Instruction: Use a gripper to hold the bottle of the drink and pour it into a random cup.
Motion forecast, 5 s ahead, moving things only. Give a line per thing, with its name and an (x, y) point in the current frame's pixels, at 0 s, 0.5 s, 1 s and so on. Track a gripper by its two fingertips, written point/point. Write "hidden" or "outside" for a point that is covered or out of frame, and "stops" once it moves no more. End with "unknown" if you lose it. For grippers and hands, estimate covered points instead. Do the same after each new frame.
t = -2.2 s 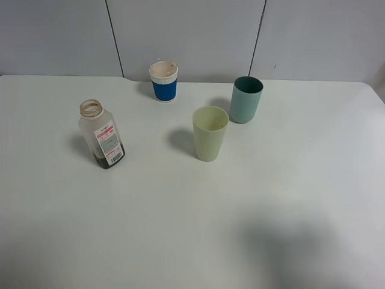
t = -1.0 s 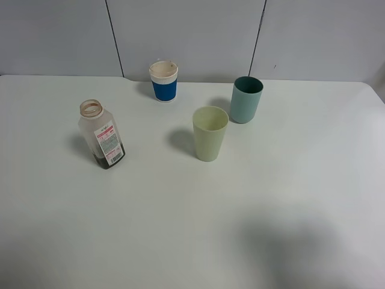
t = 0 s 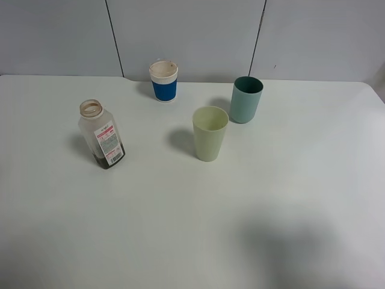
black robot gripper: outside outside (57, 144)/(0, 123) (69, 155)/(15, 126) (87, 162)/(41, 130) (102, 161)/(59, 136) (107, 172)/(64, 148) (110, 173)/(69, 148) (118, 156)/(78, 134) (127, 146)/(86, 126) (132, 143)/(94, 125)

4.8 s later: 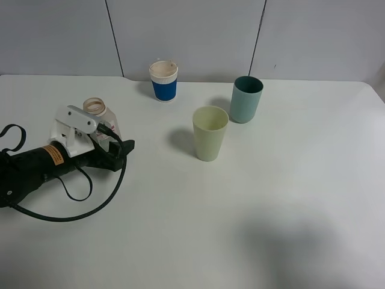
clear plastic drink bottle: (105, 132) (108, 131) (111, 131) (110, 117) (123, 115) (136, 115) (139, 110) (142, 106) (146, 101) (152, 109) (156, 115)
black robot gripper: (134, 144)/(92, 124) (130, 141)/(97, 127) (128, 141)/(100, 128) (128, 129)/(99, 117) (139, 131)/(111, 115) (149, 130)/(123, 111) (151, 126)/(127, 105) (154, 121)/(131, 98) (156, 116)/(135, 92) (162, 124)/(142, 99) (165, 130)/(148, 103)

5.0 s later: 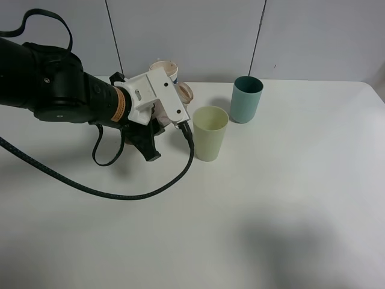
clear plastic drink bottle: (156, 115) (159, 111) (156, 109) (158, 107) (157, 107) (165, 97) (166, 96) (168, 95) (167, 94) stops
black robot gripper: (165, 130)/(148, 103) (166, 126)/(151, 98) (163, 124)/(149, 95) (165, 122)/(152, 92) (163, 122)/(152, 92) (170, 113)/(161, 81) (170, 112)/(163, 80) (171, 111)/(166, 79) (170, 110)/(167, 77) (169, 109)/(167, 75) (168, 108)/(168, 74)

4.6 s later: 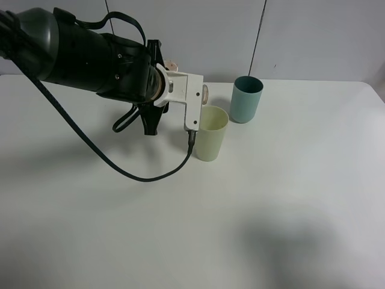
clear plastic drink bottle: (167, 92) (167, 91) (167, 90) (167, 89) (167, 87) (167, 84) (167, 82) (167, 80) stops
black robot gripper: (169, 108)/(167, 75) (168, 107)/(168, 74) (167, 107)/(170, 73) (167, 105)/(171, 72) (166, 103)/(172, 70) (164, 100)/(173, 67) (164, 98)/(173, 65) (164, 96)/(174, 64) (164, 95)/(175, 63) stops

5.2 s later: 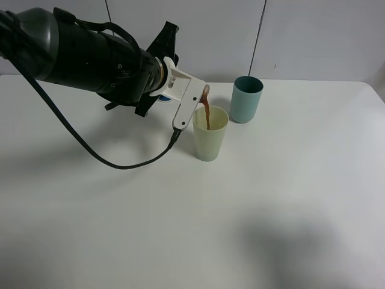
clear plastic drink bottle: (169, 78) (170, 76) (169, 75) (169, 74) (173, 74) (175, 72) (175, 70) (174, 68) (178, 68) (180, 68) (181, 68)
black robot gripper: (164, 93)/(177, 61) (164, 92)/(178, 60) (164, 91)/(178, 58) (163, 90)/(178, 57) (166, 90)/(181, 57) (169, 88)/(184, 55) (168, 85)/(184, 52) (167, 84)/(183, 51) (170, 84)/(187, 50) (172, 84)/(190, 51) (173, 84)/(191, 51)

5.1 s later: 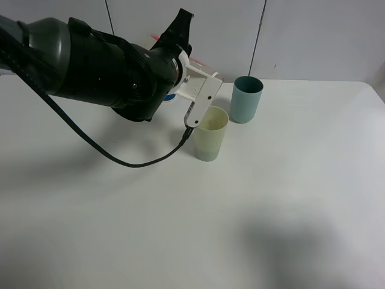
clear plastic drink bottle: (181, 68) (181, 68) (179, 67) (178, 66) (177, 66) (177, 66) (177, 65) (176, 67) (178, 64) (181, 58) (179, 50)
black robot gripper: (173, 84)/(191, 51) (173, 84)/(191, 51) (170, 82)/(189, 50) (169, 81)/(189, 49) (168, 81)/(188, 49) (168, 81)/(188, 49) (170, 81)/(187, 48) (173, 83)/(181, 49) (180, 81)/(177, 48) (189, 76)/(174, 45) (191, 69)/(167, 40)

